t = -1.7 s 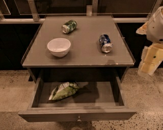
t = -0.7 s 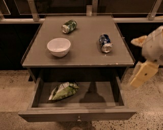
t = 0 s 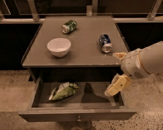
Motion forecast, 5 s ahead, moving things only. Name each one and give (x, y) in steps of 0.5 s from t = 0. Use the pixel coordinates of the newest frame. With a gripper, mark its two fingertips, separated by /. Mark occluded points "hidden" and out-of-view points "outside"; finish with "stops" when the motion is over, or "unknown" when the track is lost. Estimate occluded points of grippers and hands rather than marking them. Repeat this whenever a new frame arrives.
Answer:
robot gripper with yellow fingers: (113, 55)/(106, 95) (108, 68)/(102, 106) (98, 83)/(93, 118) (99, 83)/(94, 118) (100, 80)/(93, 116) (96, 77)/(87, 111) (93, 77)/(84, 108) (89, 77)/(81, 108) (83, 77)/(77, 107) (81, 78)/(74, 107) (82, 79)/(74, 108)

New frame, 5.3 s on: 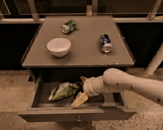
green chip bag: (64, 91) (64, 91) (64, 91) (63, 89) (62, 87) (65, 88) (67, 89) (69, 88) (71, 87) (71, 85) (70, 81)
robot gripper with yellow fingers: (81, 77)/(73, 106) (77, 74)/(71, 100) (74, 73)/(68, 95) (72, 77)/(68, 90) (71, 80)/(69, 85) (71, 81)/(70, 85) (75, 82)/(74, 85) (77, 81)/(76, 84) (79, 80)/(78, 84) (80, 78)/(79, 82) (79, 72)/(78, 77)

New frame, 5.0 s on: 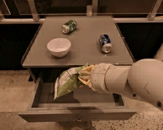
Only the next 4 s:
green chip bag: (70, 81) (72, 76) (76, 67) (82, 55) (86, 47) (86, 44) (86, 43) (86, 44) (87, 46)
robot gripper with yellow fingers: (79, 72)/(78, 77) (80, 68)/(79, 72) (84, 58)/(84, 63) (90, 46)/(89, 51) (94, 39)/(93, 44) (93, 36)/(92, 40) (92, 35)/(91, 39) (93, 32)/(89, 42) (93, 29)/(88, 46)

